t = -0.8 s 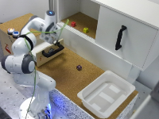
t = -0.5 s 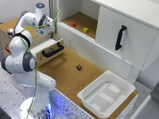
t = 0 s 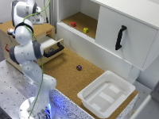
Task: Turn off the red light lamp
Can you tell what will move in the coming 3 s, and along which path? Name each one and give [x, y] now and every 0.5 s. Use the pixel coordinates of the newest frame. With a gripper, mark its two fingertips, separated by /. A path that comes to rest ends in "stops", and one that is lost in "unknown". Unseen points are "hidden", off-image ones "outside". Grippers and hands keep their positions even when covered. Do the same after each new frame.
gripper: [35, 22]/[25, 23] [24, 18]/[15, 19] [17, 18]/[8, 21] [14, 19]/[6, 21] [12, 21]/[10, 22] [11, 24]/[11, 24] [11, 24]/[11, 24]

